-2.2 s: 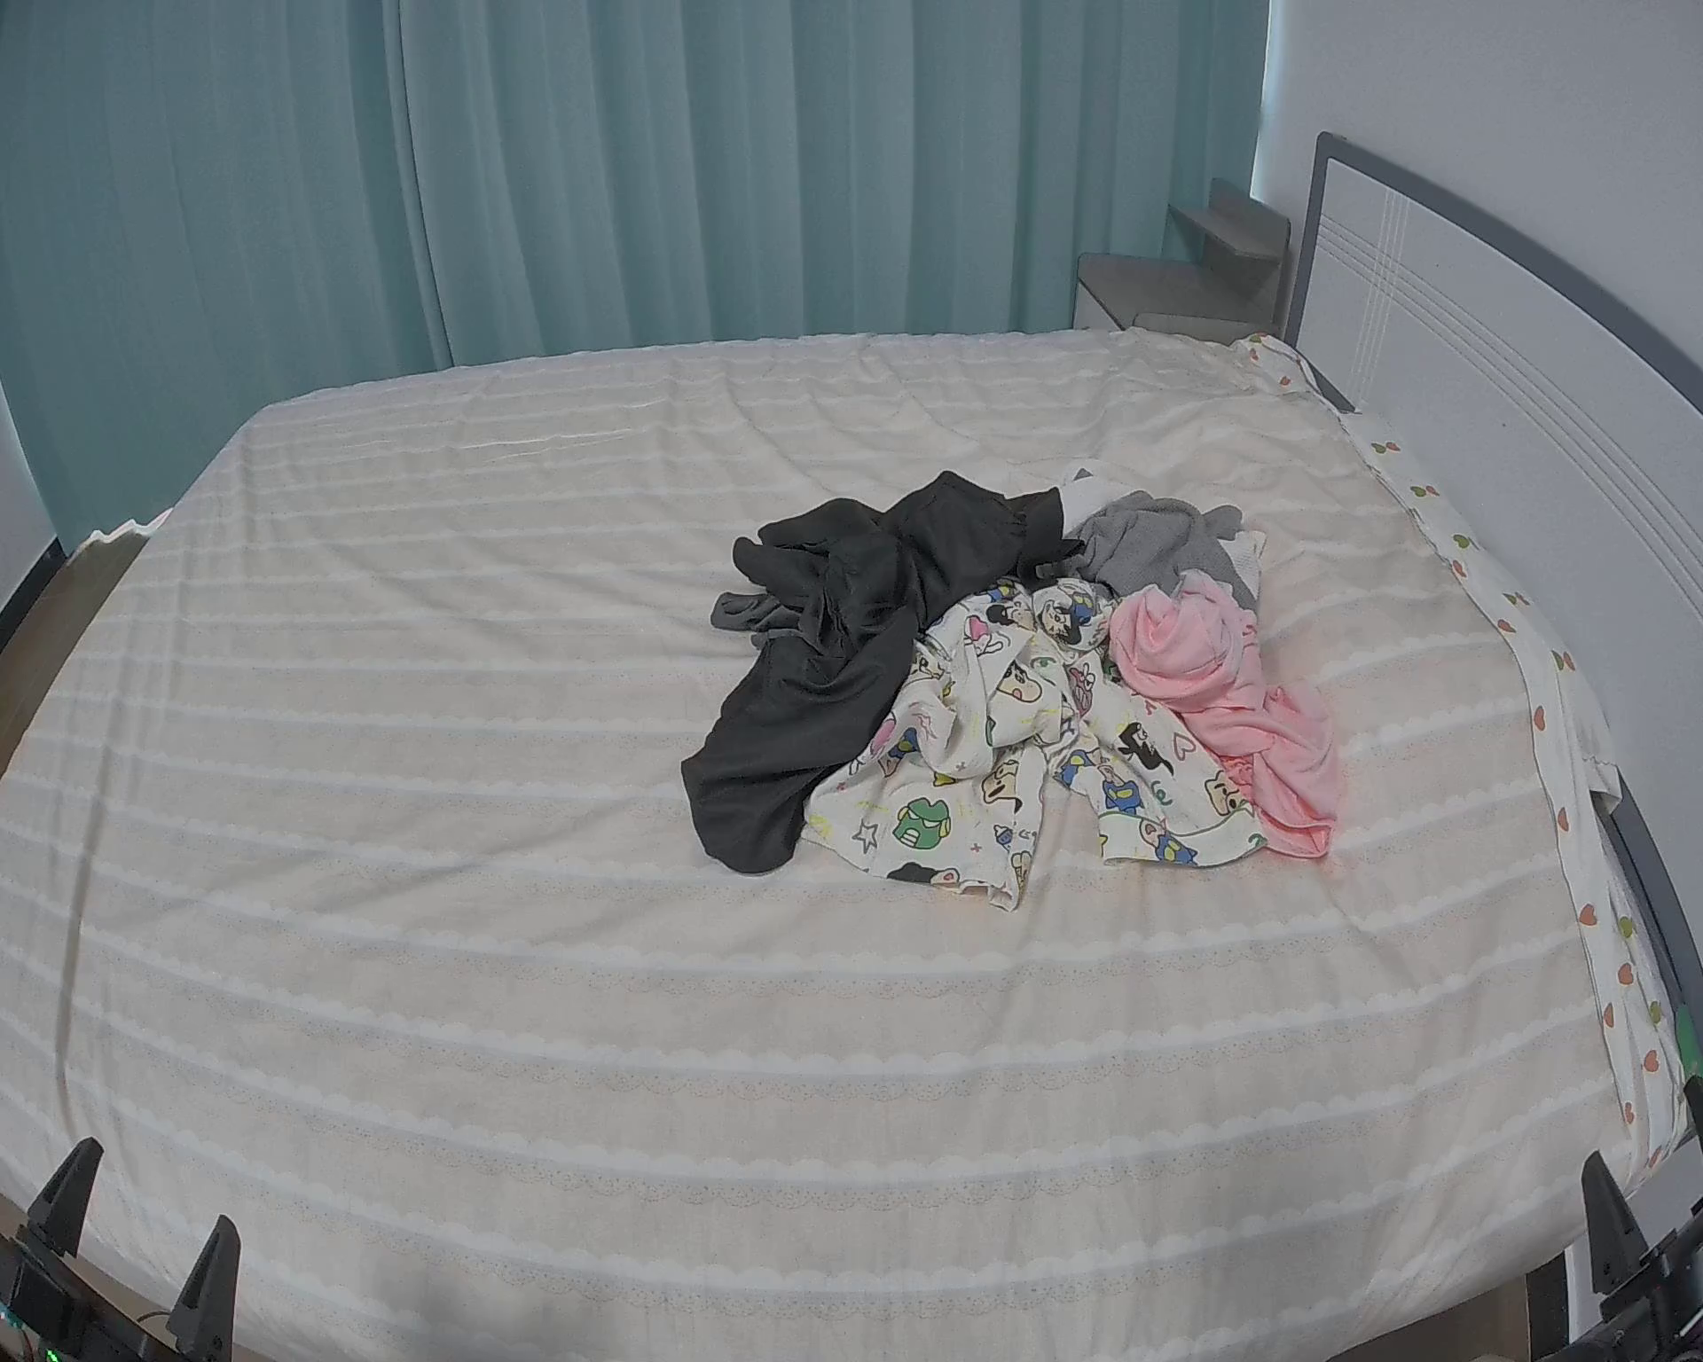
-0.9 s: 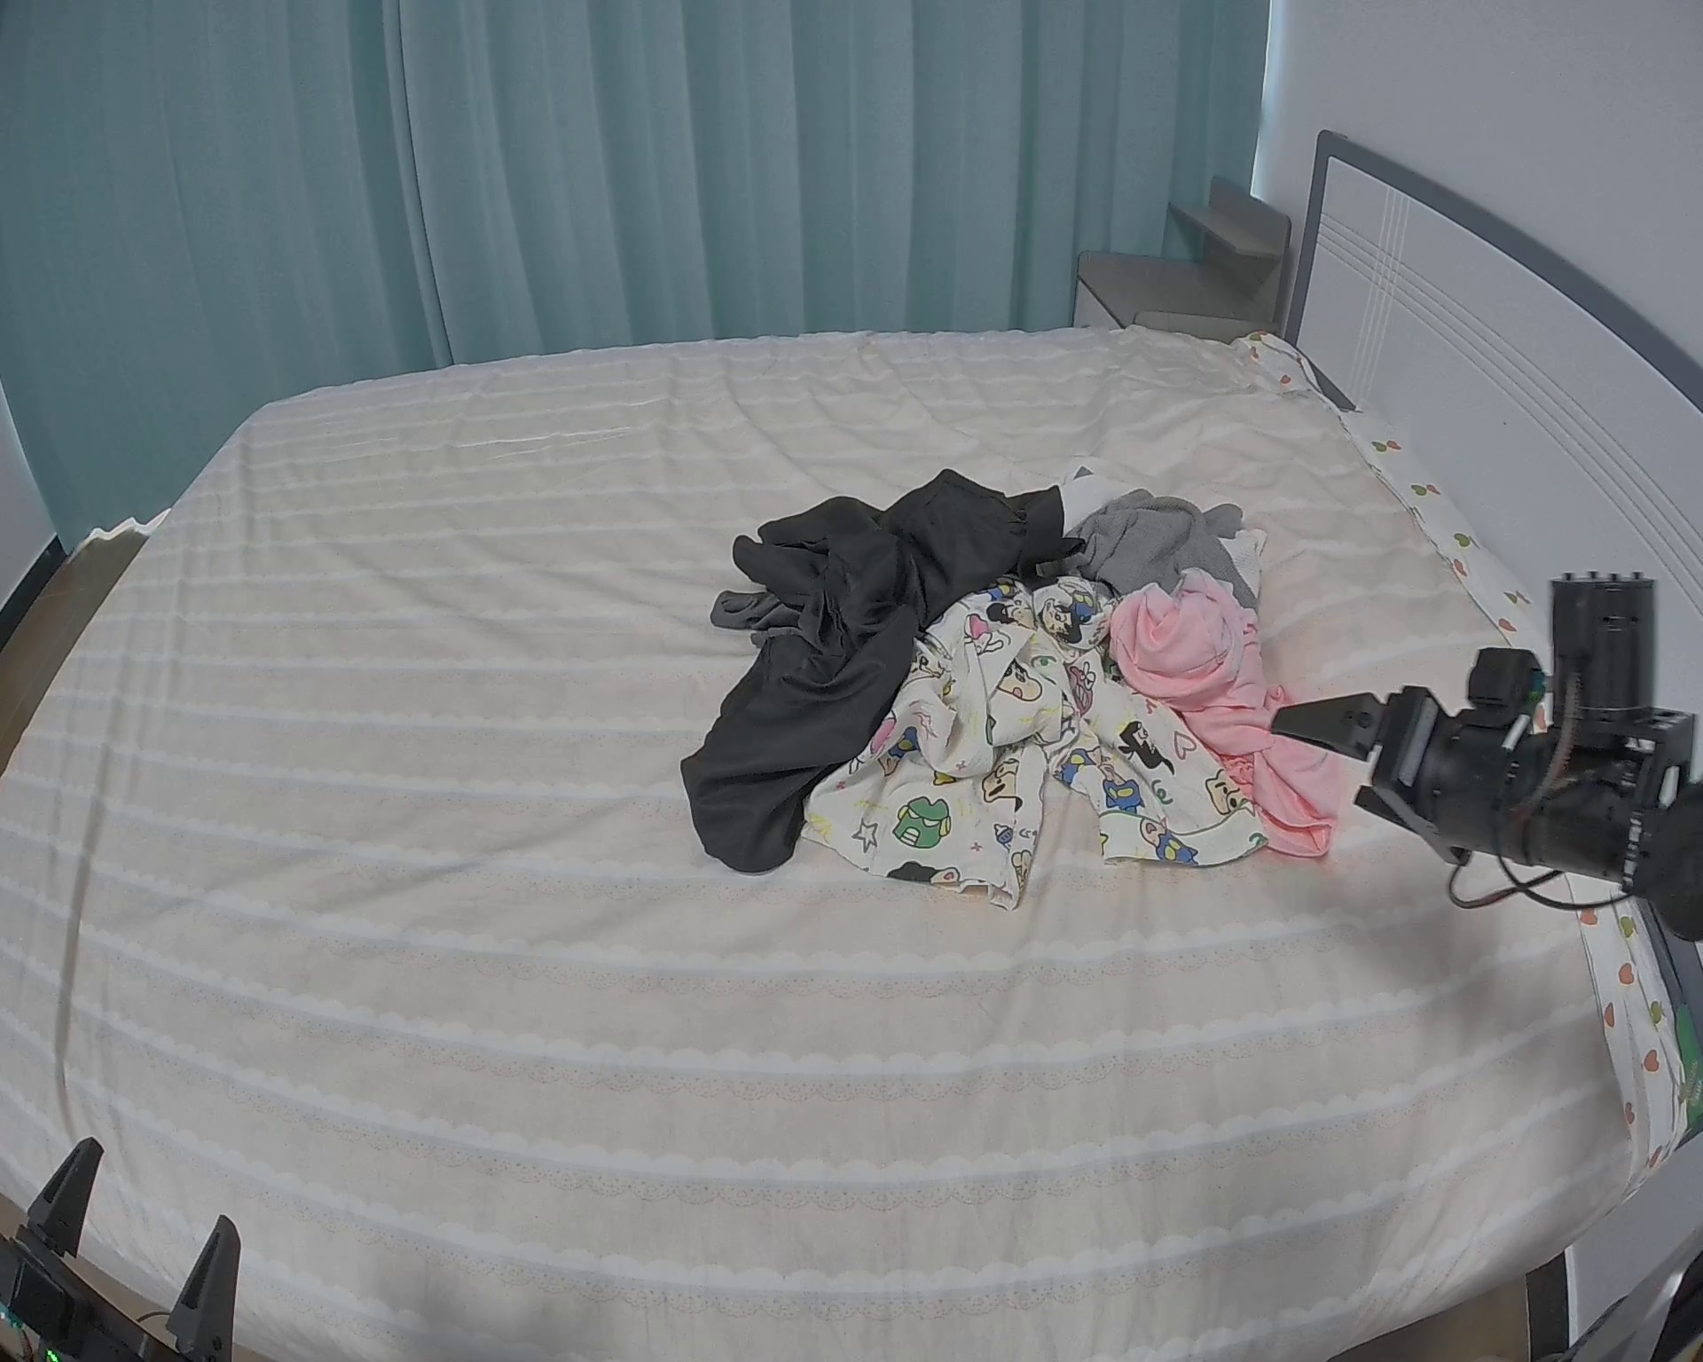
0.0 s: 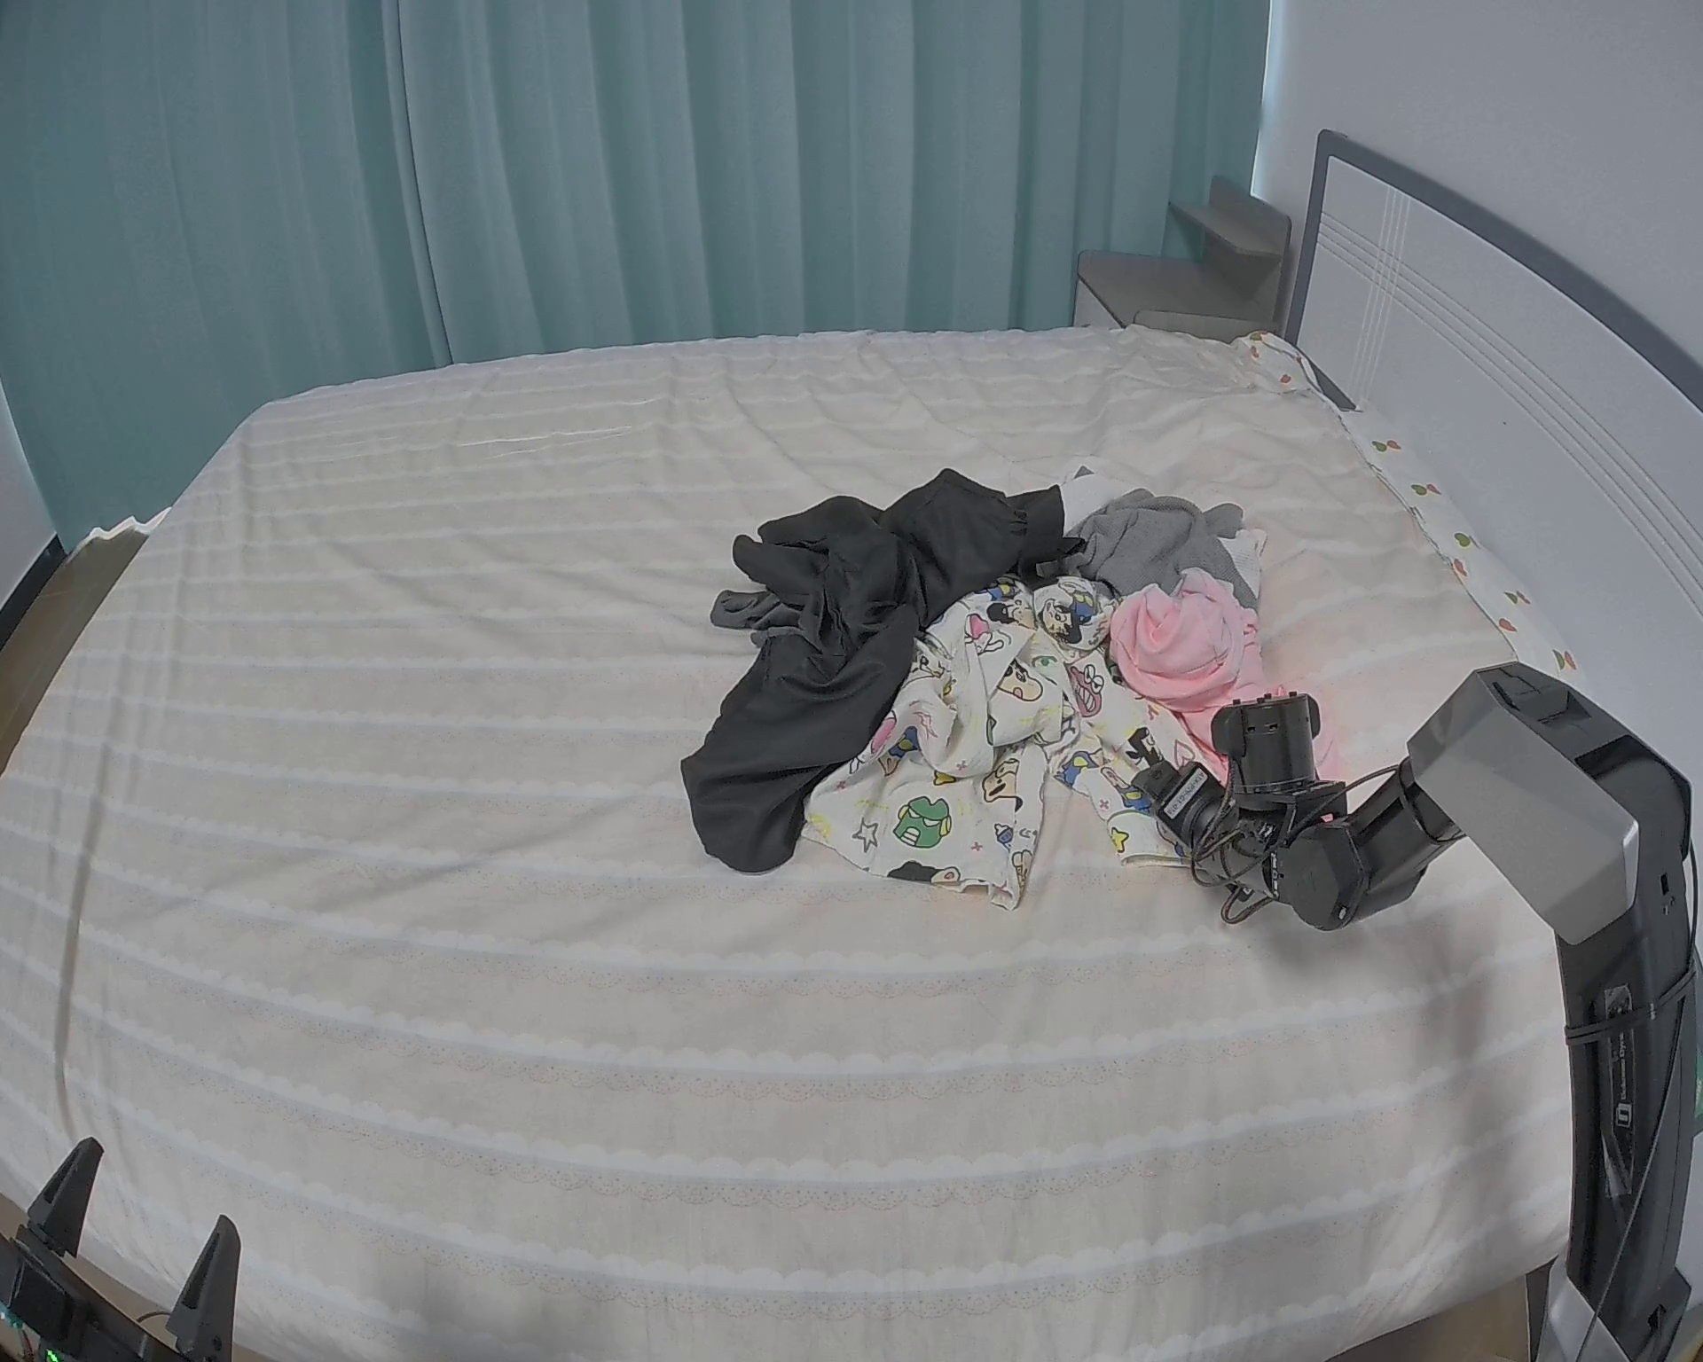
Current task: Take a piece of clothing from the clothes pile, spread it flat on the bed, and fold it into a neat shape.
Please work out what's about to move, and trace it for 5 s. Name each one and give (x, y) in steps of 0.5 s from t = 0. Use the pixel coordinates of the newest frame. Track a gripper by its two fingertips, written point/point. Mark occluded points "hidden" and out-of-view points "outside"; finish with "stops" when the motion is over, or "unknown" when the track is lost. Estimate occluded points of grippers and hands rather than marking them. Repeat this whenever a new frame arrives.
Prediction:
white cartoon-print pajama shirt: (1017, 742) (1017, 742) (1017, 742) (1015, 743) (1013, 744) (1009, 744) (1001, 739) (996, 741) (1002, 756) (1012, 777) (1017, 801)
left gripper: (93, 1141)/(226, 1218) (93, 1141)/(226, 1218) (93, 1141)/(226, 1218) (109, 1098)/(234, 1192) (128, 1044)/(245, 1159) (196, 979)/(305, 1102) (488, 920)/(603, 995) (784, 887)/(884, 913) (928, 866)/(1002, 879) (973, 858)/(1031, 881) (989, 865)/(1029, 881)
right gripper: (1120, 782)/(1142, 745) (1107, 790)/(1136, 753) (1109, 795)/(1121, 782) (1127, 799)/(1135, 791) (1148, 803)/(1156, 795) (1161, 796)/(1169, 788) (1124, 727)/(1132, 718) (1058, 665)/(1067, 654) (1017, 622)/(1027, 611) (1011, 602)/(1021, 588) (1032, 646)/(1043, 632)

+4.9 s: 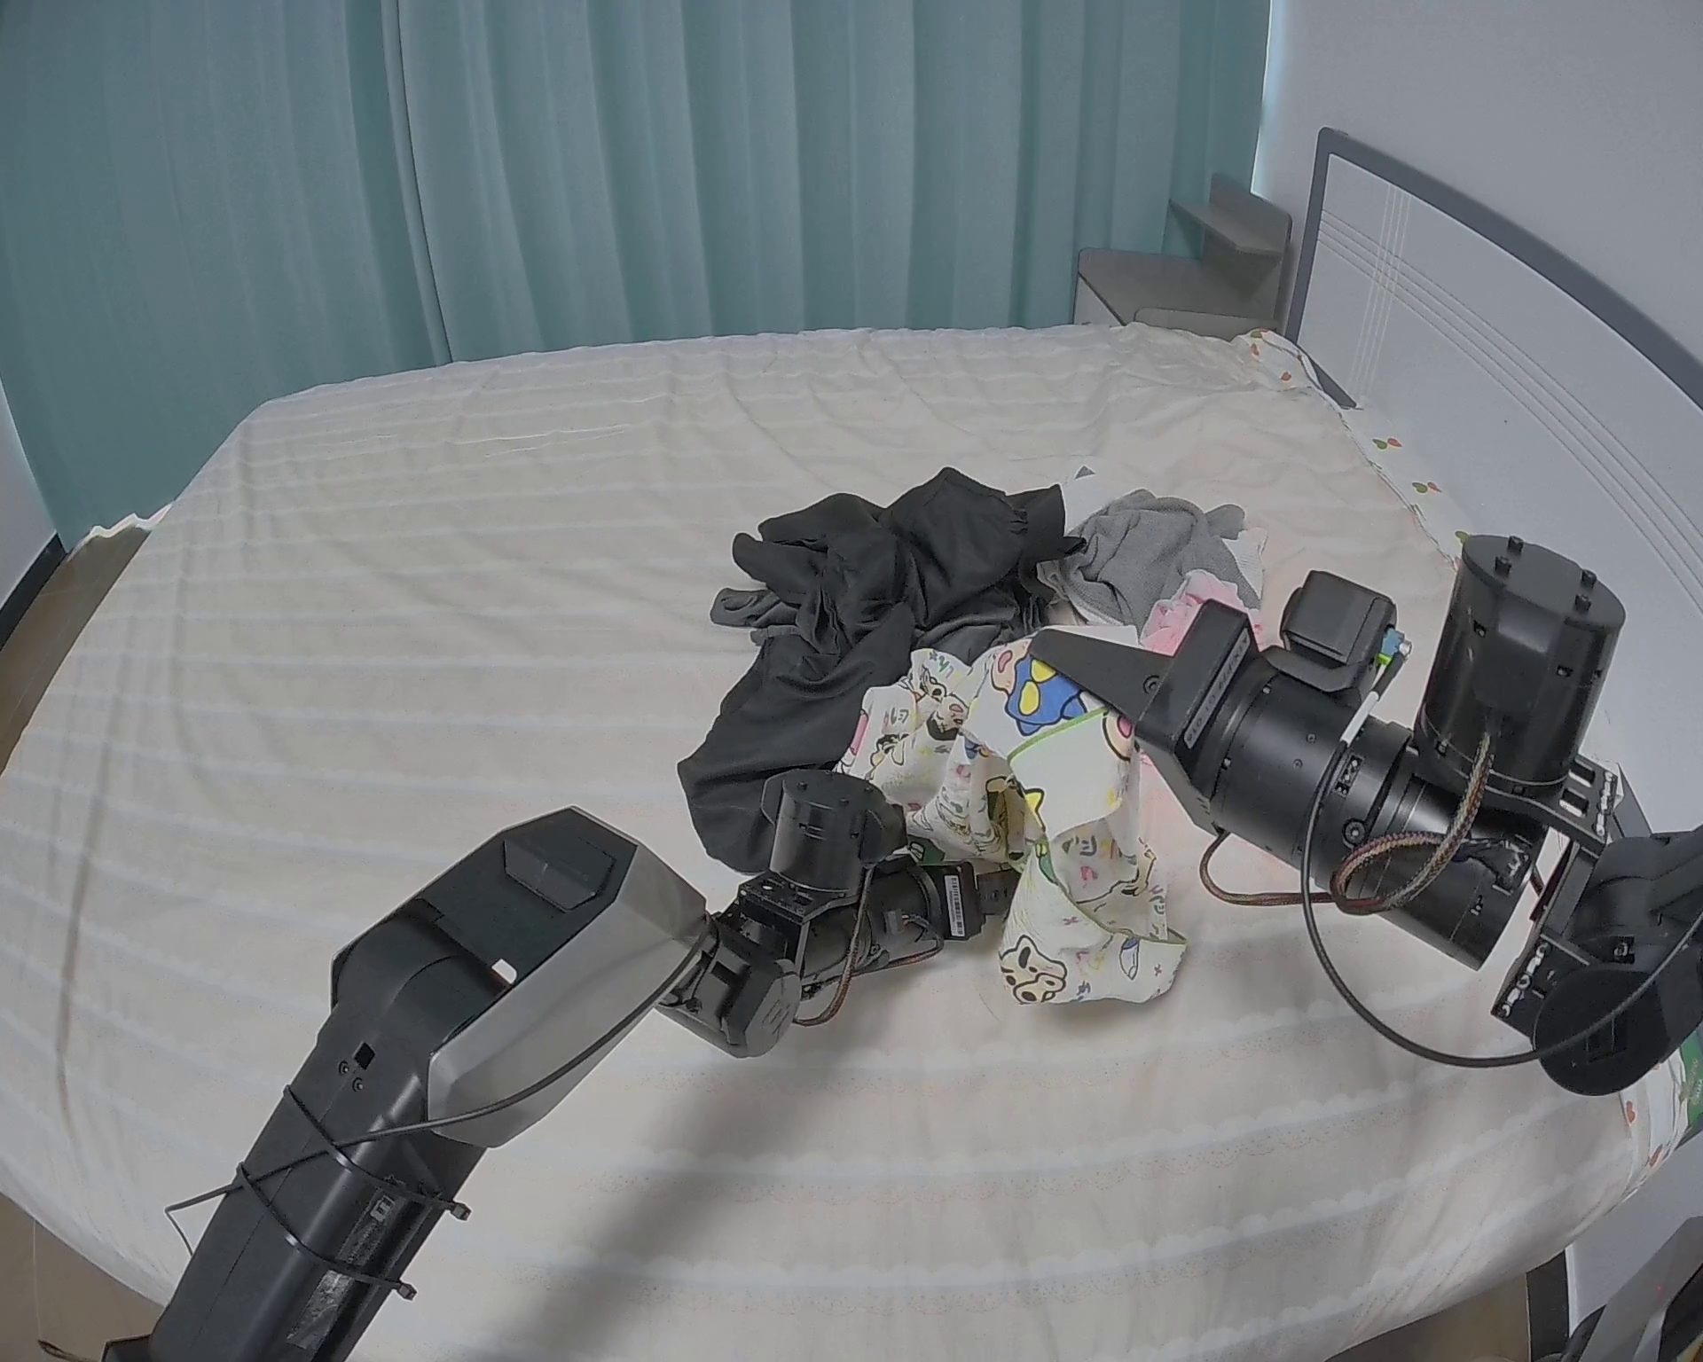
white cartoon-print pajama shirt: (1017, 801) (1019, 801) (1023, 805) (1029, 810) (1025, 809) (1043, 729) (1011, 622) (998, 651) (985, 680) (982, 726) (988, 783)
left gripper: (990, 865)/(1035, 883) (988, 865)/(1004, 874) (964, 865)/(974, 872) (922, 839)/(930, 847) (801, 753)/(809, 761) (684, 564)/(692, 575) (604, 434)/(615, 447) (562, 443)/(573, 457) (520, 451)/(530, 467) (506, 482)/(517, 498) (511, 527)/(522, 543)
right gripper: (1030, 646)/(1040, 633) (1043, 642)/(1054, 626) (1073, 637)/(1084, 623) (1129, 644)/(1140, 631) (1179, 660)/(1189, 646) (1248, 484)/(1259, 474) (1309, 285)/(1320, 271) (1346, 325)/(1356, 310) (1382, 364)/(1393, 349) (1406, 416)/(1417, 400) (1420, 474)/(1433, 458)

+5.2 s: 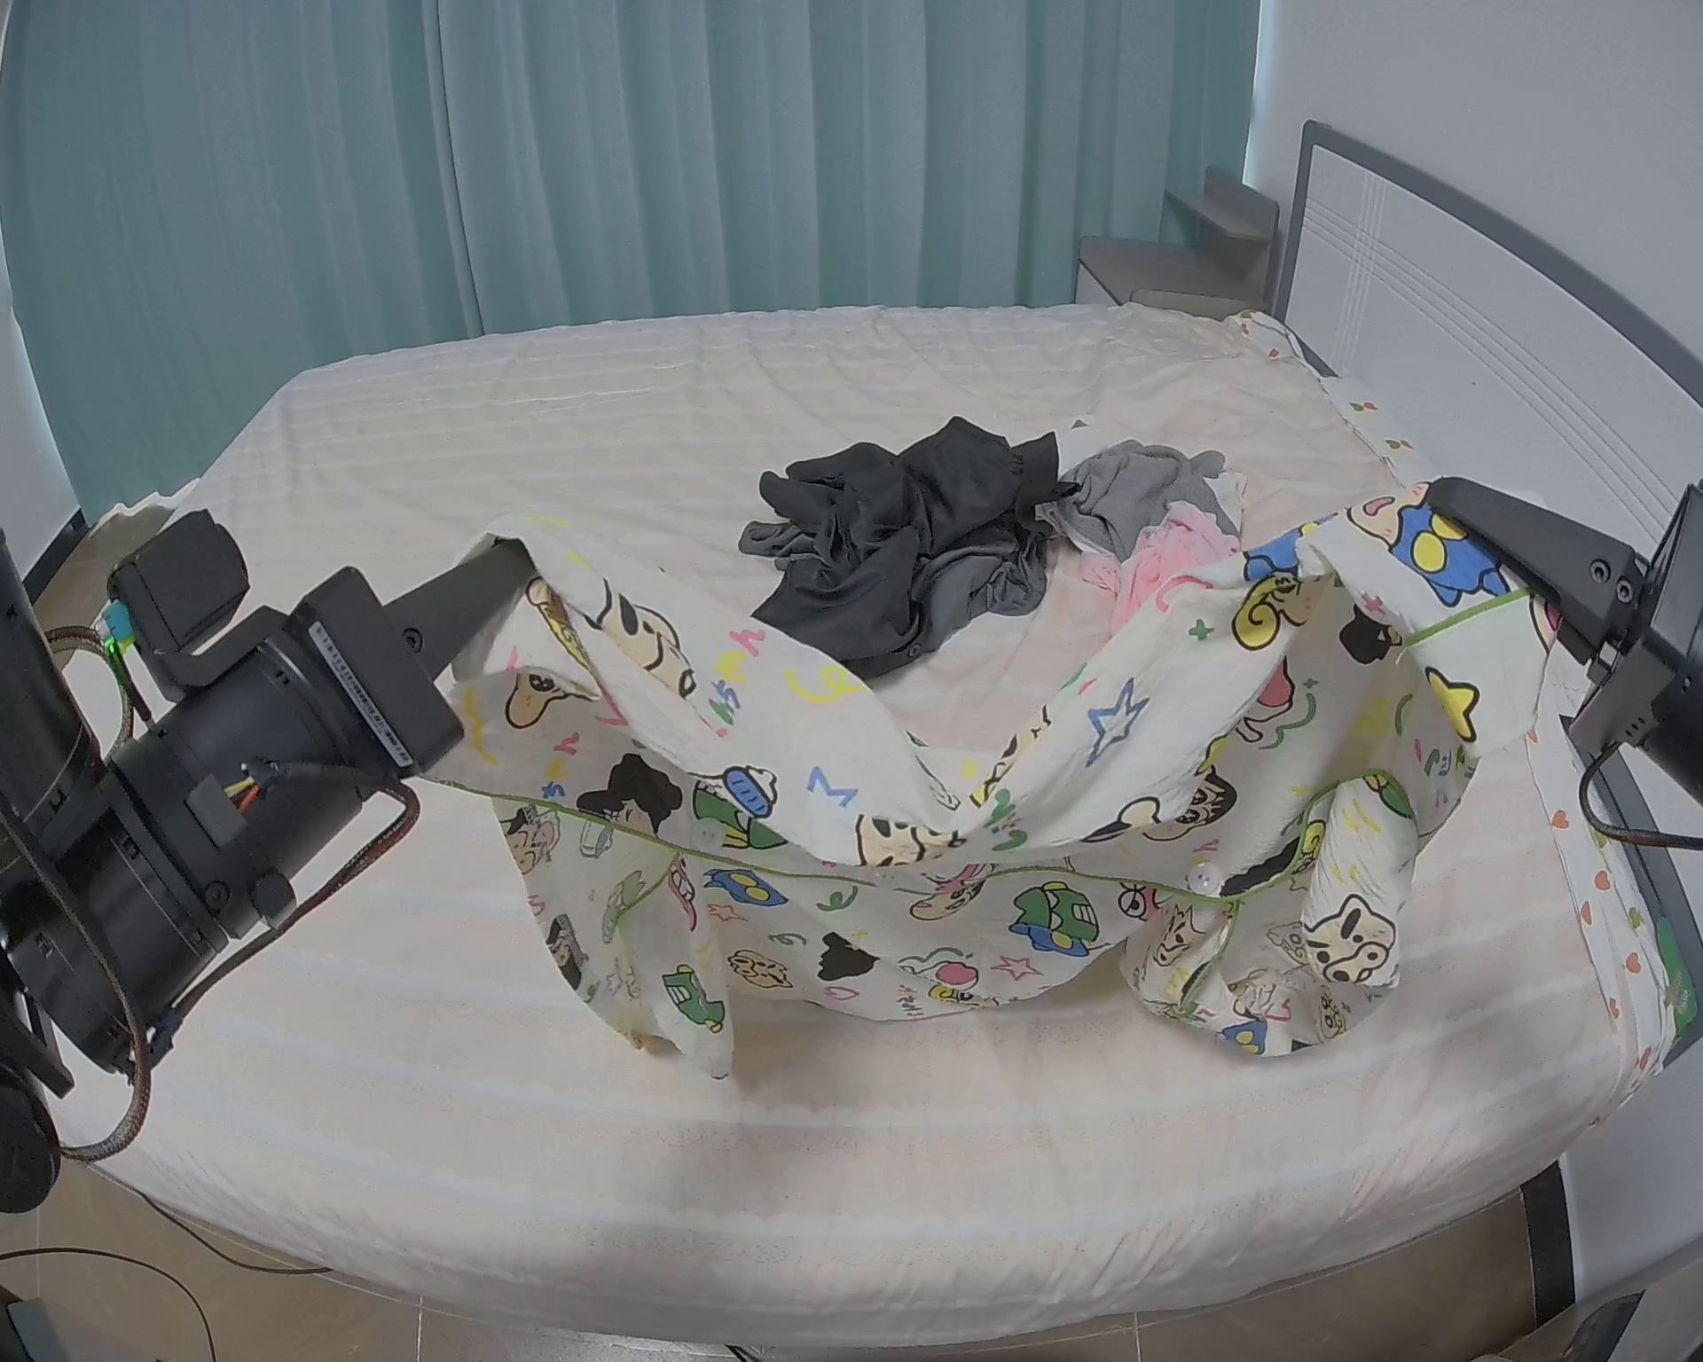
white cartoon-print pajama shirt: (990, 806) (975, 789) (956, 791) (921, 791) (881, 789) (843, 789) (825, 809) (865, 835) (897, 859) (905, 918) (890, 987)
left gripper: (514, 545)/(524, 561) (488, 537)/(499, 553) (460, 522)/(471, 538) (420, 504)/(431, 519) (382, 487)/(393, 503) (357, 482)/(368, 498) (351, 513)/(362, 529) (386, 599)/(396, 615) (314, 577)/(325, 596) (290, 591)/(303, 612) (204, 629)/(219, 653)
right gripper: (1426, 497)/(1440, 481) (1406, 504)/(1419, 486) (1375, 518)/(1388, 500) (1322, 515)/(1335, 497) (1268, 502)/(1281, 484) (1217, 486)/(1230, 468) (1189, 500)/(1203, 481) (1237, 561)/(1251, 540) (1413, 564)/(1429, 543) (1480, 577)/(1495, 553) (1596, 656)/(1609, 630)

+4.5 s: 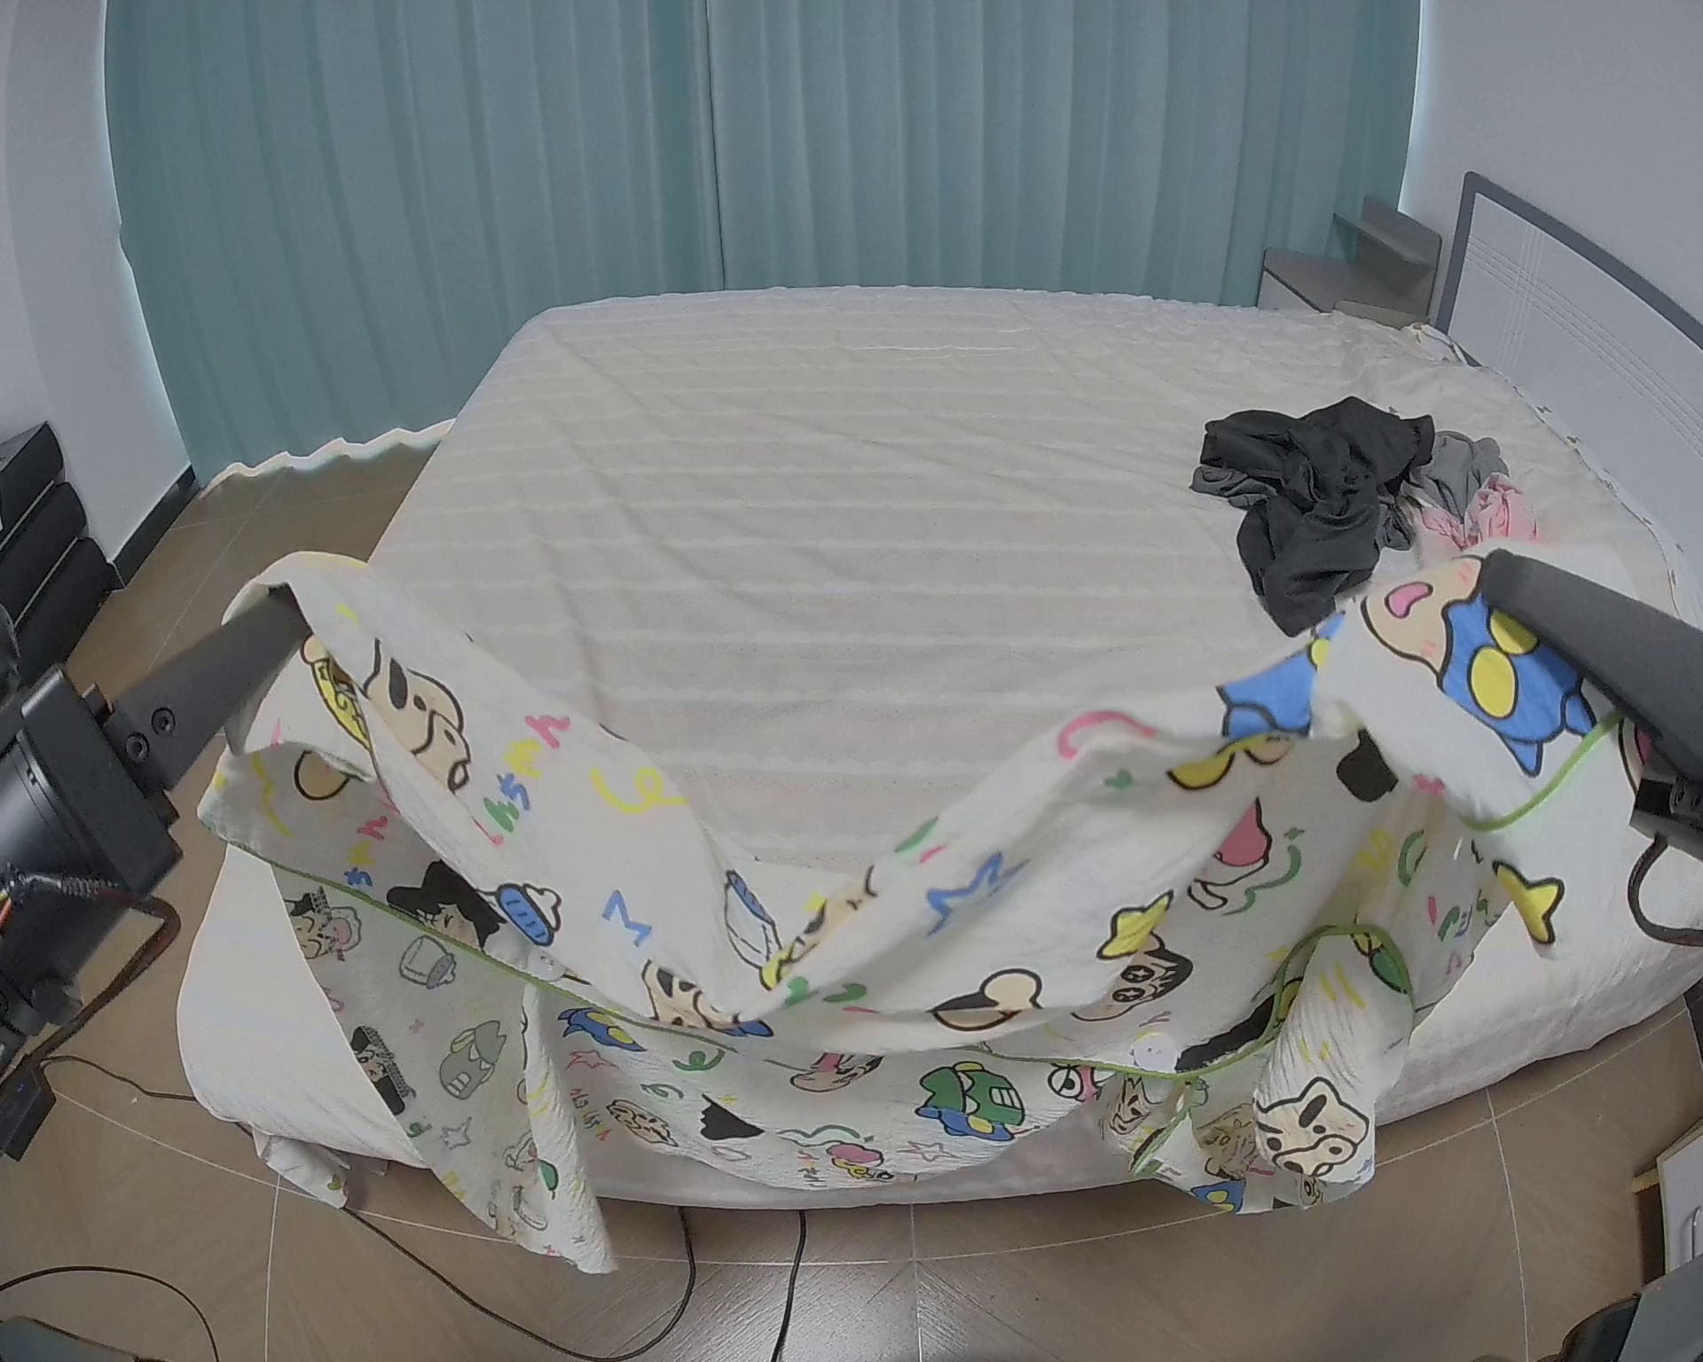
white cartoon-print pajama shirt: (905, 918) (890, 987) (875, 1026) (868, 982) (888, 992) (910, 986) (908, 964) (907, 951) (907, 970) (907, 987) (907, 987)
left gripper: (290, 591)/(303, 612) (204, 629)/(219, 653) (123, 640)/(140, 668) (107, 614)/(126, 644) (235, 685)/(250, 709) (421, 690)/(431, 708) (534, 628)/(543, 641) (638, 592)/(645, 603) (669, 640)/(684, 646) (666, 656)/(691, 656) (603, 626)/(621, 621)
right gripper: (1480, 577)/(1495, 553) (1596, 656)/(1609, 630) (1690, 718)/(1700, 692) outside outside (1398, 647)/(1411, 628) (1254, 602)/(1266, 588) (1125, 574)/(1134, 563) (1075, 604)/(1088, 598) (1064, 622)/(1084, 622) (1153, 605)/(1167, 605)

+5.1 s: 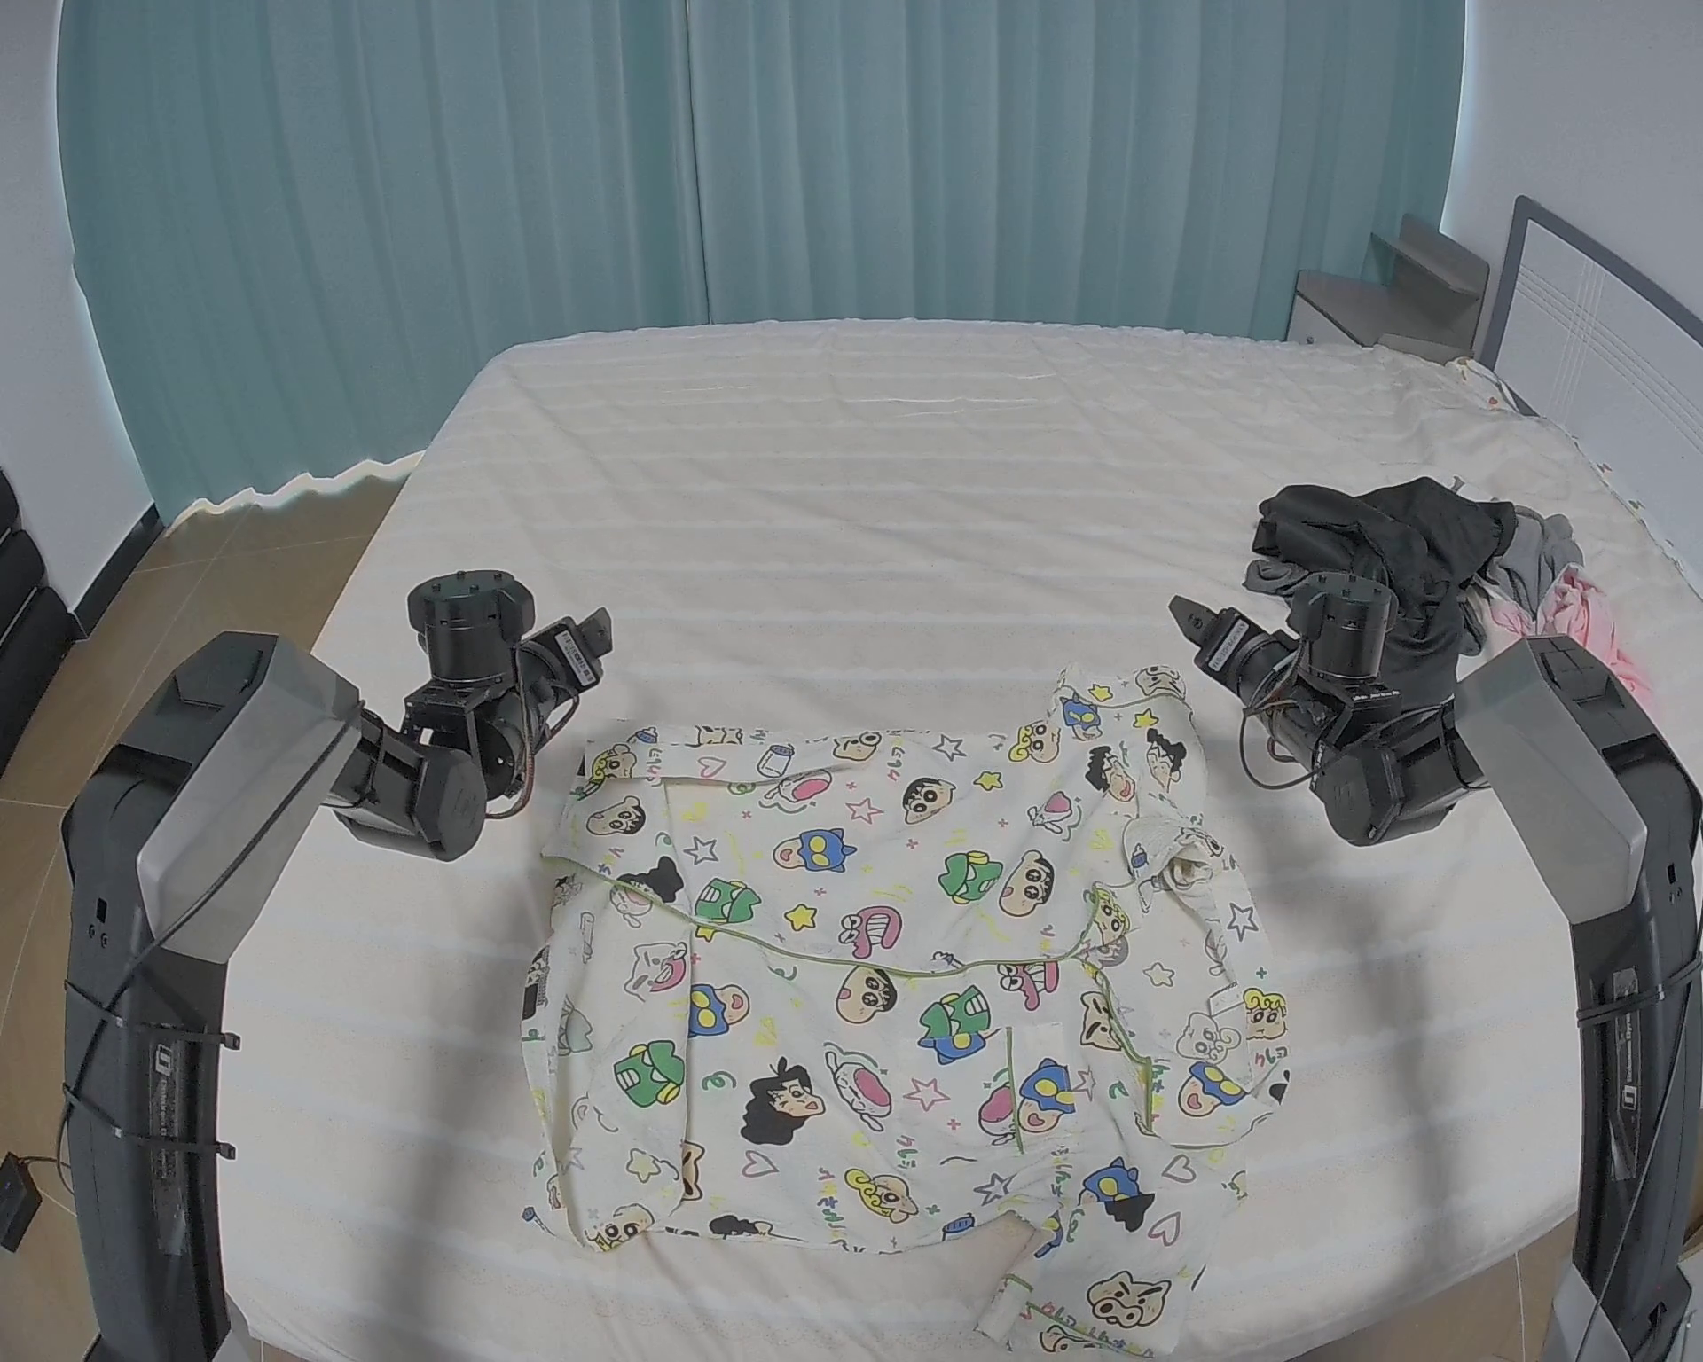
white cartoon-print pajama shirt: (907, 987) (907, 987) (907, 987) (907, 987) (907, 987) (915, 986) (933, 983) (952, 981) (964, 979) stops
left gripper: (591, 620)/(607, 615) (558, 688)/(576, 691) (537, 773)/(555, 781) (531, 833)/(547, 844) (535, 841)/(551, 852) (537, 846)/(553, 857) (537, 847)/(553, 858) (537, 848)/(553, 859) (553, 861)/(569, 872) (591, 893)/(609, 903) (631, 993)/(656, 1006)
right gripper: (1171, 601)/(1184, 601) (1209, 755)/(1224, 751) (1223, 858)/(1239, 851) (1221, 902)/(1236, 893) (1219, 908)/(1232, 899) (1235, 905)/(1246, 895) (1277, 888)/(1286, 878) (1319, 870)/(1327, 861) (1345, 848)/(1354, 840) (1348, 820)/(1361, 812) (1330, 797)/(1341, 789)

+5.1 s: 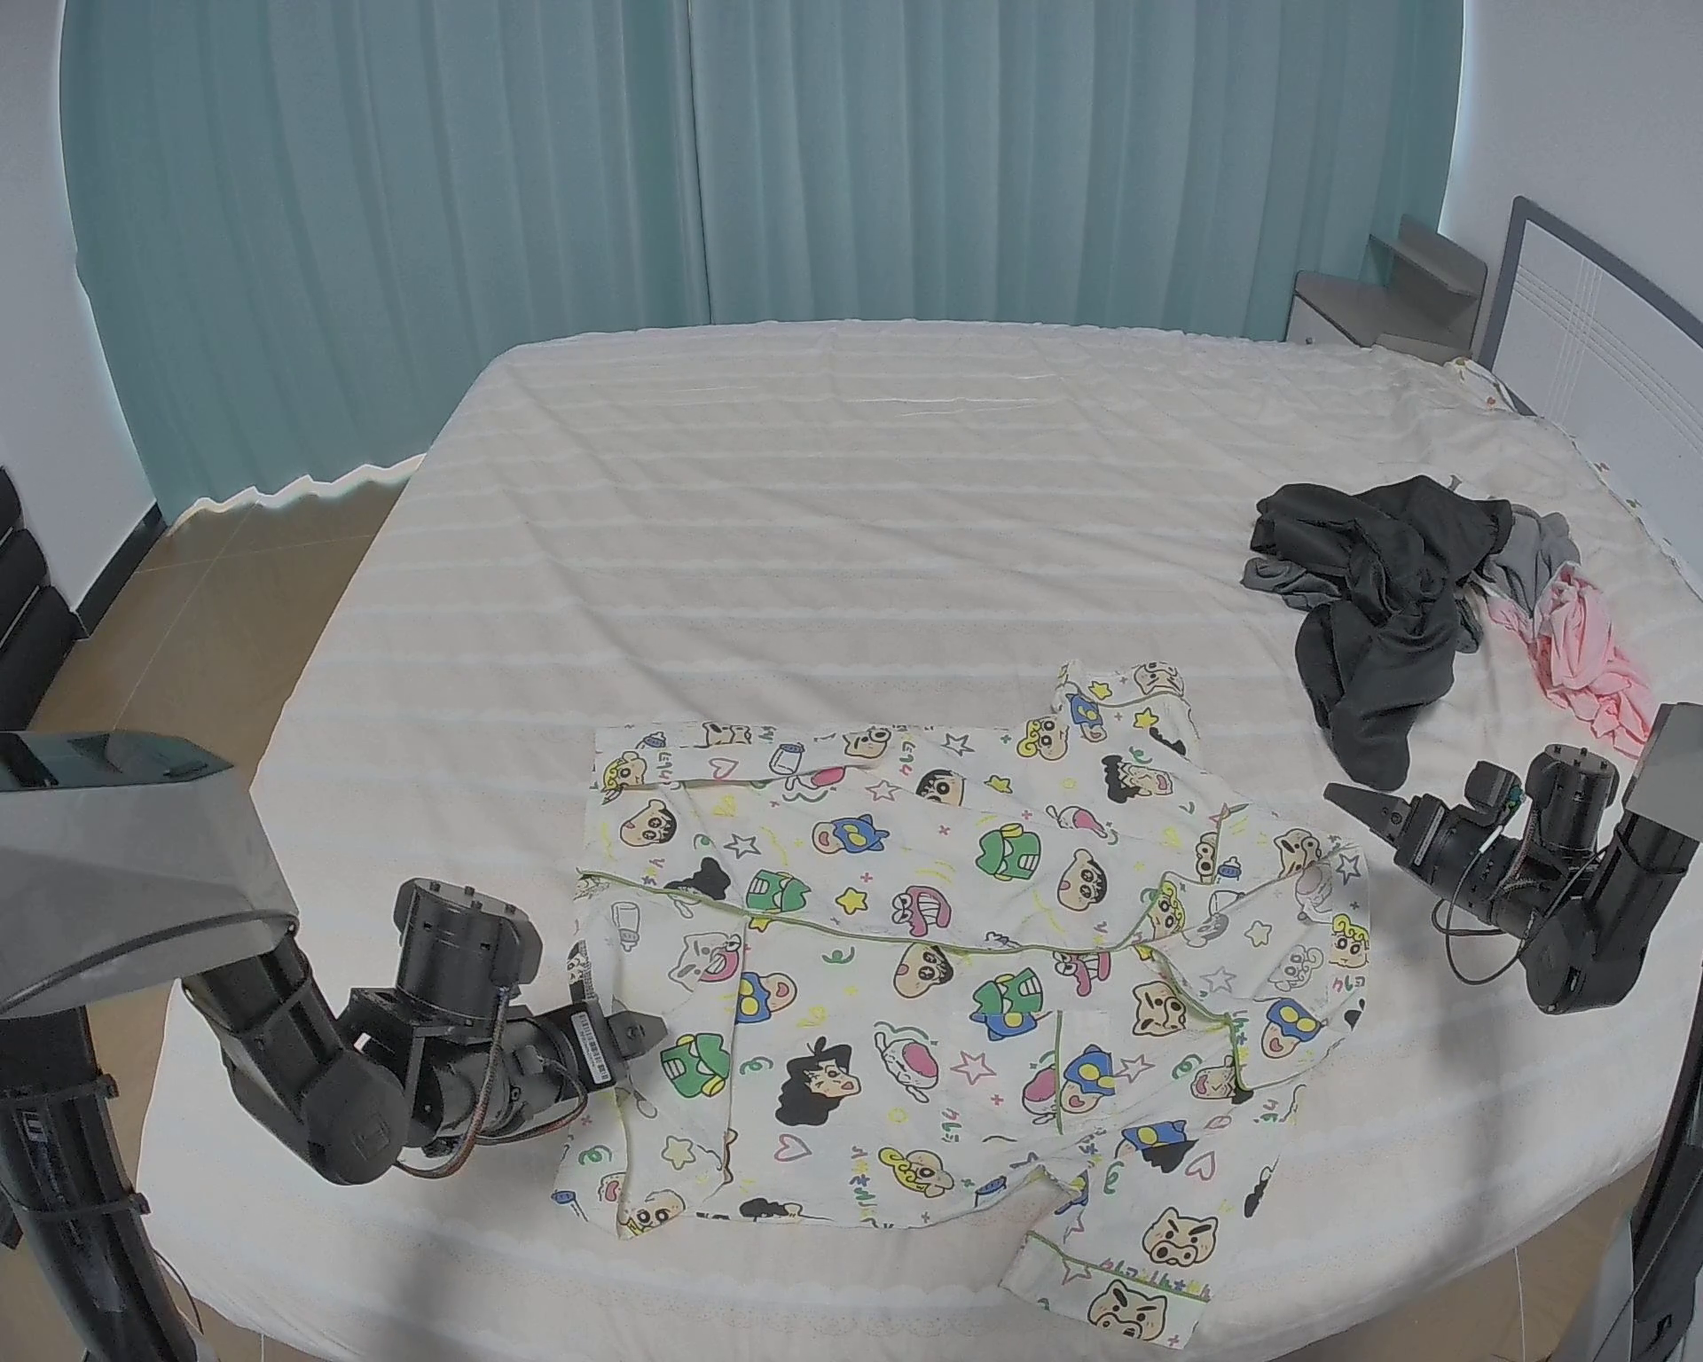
left gripper: (639, 1016)/(665, 1030) (633, 1067)/(641, 1075) (553, 1030)/(561, 1037) (519, 1032)/(527, 1040) (479, 947)/(503, 958) (635, 959)/(656, 970) (678, 1013)/(705, 1024) (673, 985)/(701, 998) (621, 960)/(641, 971) (569, 935)/(581, 944) (546, 899)/(554, 907)

